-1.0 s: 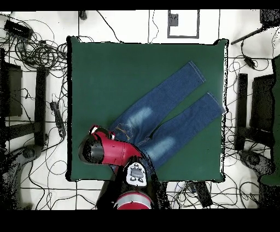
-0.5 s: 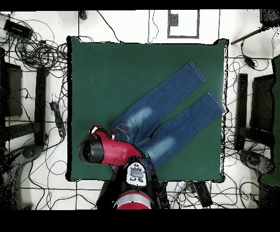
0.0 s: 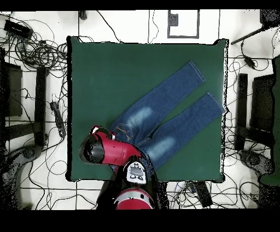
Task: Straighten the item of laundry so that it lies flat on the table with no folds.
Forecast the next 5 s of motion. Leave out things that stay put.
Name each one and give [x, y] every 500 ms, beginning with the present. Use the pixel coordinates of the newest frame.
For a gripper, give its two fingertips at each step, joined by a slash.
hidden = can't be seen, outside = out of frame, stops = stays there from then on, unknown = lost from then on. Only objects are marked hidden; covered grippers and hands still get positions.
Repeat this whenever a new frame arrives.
gripper: [105, 127]/[112, 131] [106, 128]/[113, 132] [106, 128]/[113, 132] [107, 130]/[115, 134] [108, 130]/[115, 133] [114, 131]/[114, 131] [114, 132]/[114, 132] [114, 132]/[114, 132] [110, 131]/[110, 131] [105, 129]/[105, 129] [104, 129]/[104, 129]

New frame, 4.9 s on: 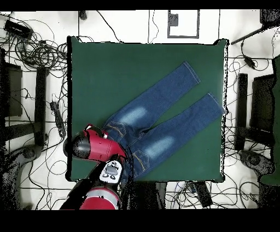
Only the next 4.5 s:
gripper: [104, 129]/[104, 129] [101, 126]/[108, 130] [104, 119]/[111, 124] [105, 117]/[113, 122] [123, 112]/[131, 118] [159, 110]/[166, 117] [175, 120]/[183, 129] [193, 126]/[201, 135] [213, 127]/[221, 137] [214, 121]/[223, 132]

